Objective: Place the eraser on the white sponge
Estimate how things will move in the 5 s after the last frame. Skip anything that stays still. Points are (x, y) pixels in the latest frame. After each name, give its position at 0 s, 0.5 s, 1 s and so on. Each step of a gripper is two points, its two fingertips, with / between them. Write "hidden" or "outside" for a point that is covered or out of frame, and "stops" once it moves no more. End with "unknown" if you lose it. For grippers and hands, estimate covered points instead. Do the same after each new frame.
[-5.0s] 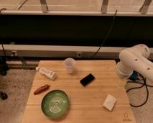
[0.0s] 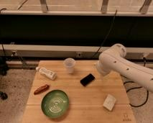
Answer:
robot's right gripper: (102, 83)/(92, 67) (100, 83)/(90, 68) (98, 84)/(88, 70) (96, 84)/(86, 71) (95, 85)/(85, 72) (94, 85)/(84, 73) (93, 86)/(83, 74) (92, 86)/(82, 75) (92, 87)/(82, 75) (92, 87)/(81, 76) (92, 88)/(81, 77)

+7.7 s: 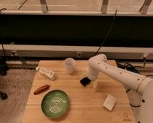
black eraser: (88, 80) (88, 80) (88, 80) (88, 80) (88, 80) (89, 80) (90, 79) (91, 78) (92, 78) (93, 78) (95, 78)
robot's right gripper: (93, 89)/(82, 79) (93, 89)/(82, 79) (93, 89)/(81, 79) (92, 88)/(81, 79) (91, 85)/(84, 80) (89, 82)/(88, 81) (90, 81)/(89, 81) (91, 80)/(90, 80) (92, 80)/(91, 79) (94, 80)/(94, 79) (96, 80)/(95, 79)

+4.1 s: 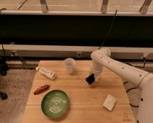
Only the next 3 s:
black eraser: (92, 78) (94, 78) (95, 78) (97, 78) (98, 79) (99, 80) (100, 81)
robot's right gripper: (92, 80)/(92, 79) (95, 80)/(94, 79) (96, 80)/(95, 79) (97, 80)/(96, 79) (99, 81)/(98, 80) (100, 81)/(99, 80) (101, 83)/(101, 82)

